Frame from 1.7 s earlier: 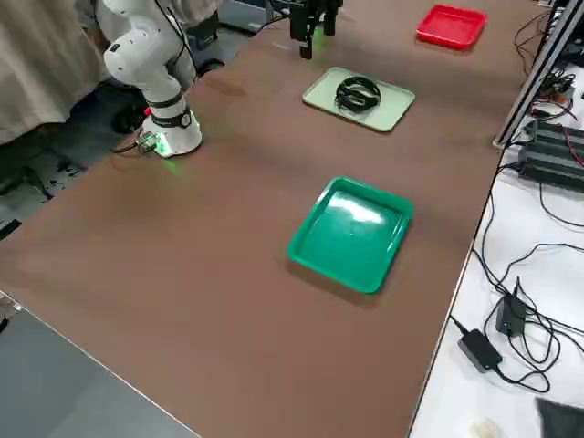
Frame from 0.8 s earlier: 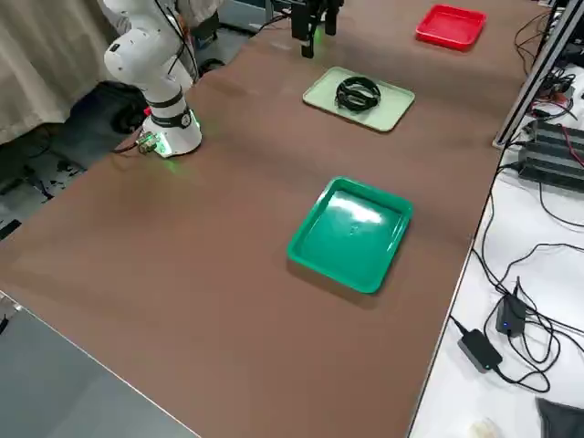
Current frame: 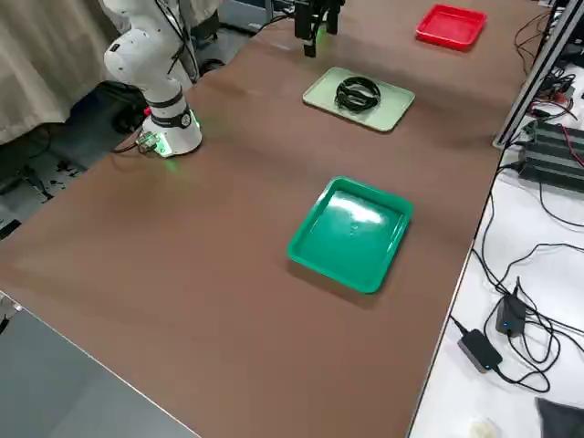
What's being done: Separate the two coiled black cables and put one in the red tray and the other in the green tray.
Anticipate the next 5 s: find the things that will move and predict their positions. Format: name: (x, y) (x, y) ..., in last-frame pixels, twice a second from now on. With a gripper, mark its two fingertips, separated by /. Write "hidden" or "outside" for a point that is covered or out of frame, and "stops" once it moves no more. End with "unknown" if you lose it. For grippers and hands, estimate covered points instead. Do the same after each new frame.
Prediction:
coiled black cable: (359, 92) (359, 92) (359, 92) (359, 92) (362, 89) (365, 85) (369, 82) hidden hidden hidden hidden
left gripper: (310, 56)/(332, 33) (321, 60)/(345, 50) (333, 64)/(358, 66) (344, 68)/(370, 83) (346, 75)/(367, 86) (349, 81)/(363, 89) (351, 88)/(360, 91) (352, 78)/(359, 81) stops
right gripper: outside outside outside outside outside outside (376, 68)/(383, 71) (373, 57)/(380, 59) (371, 50)/(377, 53) (368, 43)/(375, 46) (368, 39)/(375, 41)

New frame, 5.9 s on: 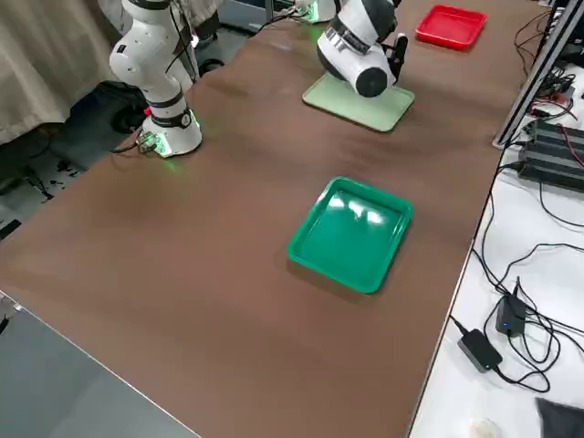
coiled black cable: hidden (385, 22) (405, 18) (438, 13) (448, 11) (457, 9) (451, 21) (448, 26) stops
coiled black cable: hidden (341, 99) (341, 126) (341, 171) (346, 181) (351, 192) (351, 196) (350, 201) (349, 205) stops
left gripper: (354, 69)/(360, 73) (349, 86)/(356, 89) (345, 121)/(351, 123) (339, 169)/(346, 170) (344, 180)/(351, 181) (349, 192)/(356, 192) (351, 197)/(358, 197) (354, 201)/(361, 199) (358, 205)/(365, 200) (362, 193)/(369, 187) (355, 148)/(365, 136)
right gripper: (370, 31)/(376, 34) (379, 14)/(386, 17) outside outside outside outside outside outside outside outside outside

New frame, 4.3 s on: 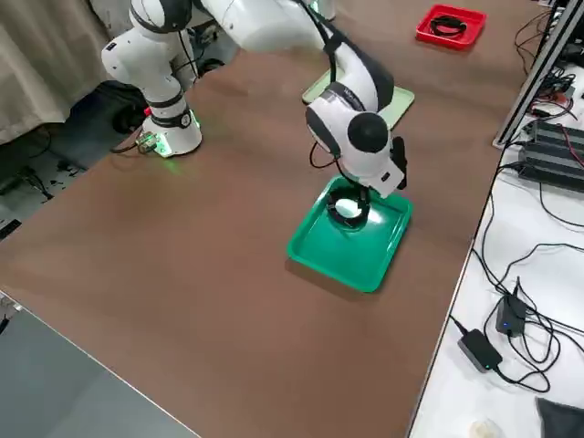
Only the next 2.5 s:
left gripper: (360, 207)/(367, 201) (366, 172)/(372, 165) (338, 110)/(355, 91) (320, 69)/(344, 43) (315, 60)/(341, 36) (312, 53)/(339, 29)

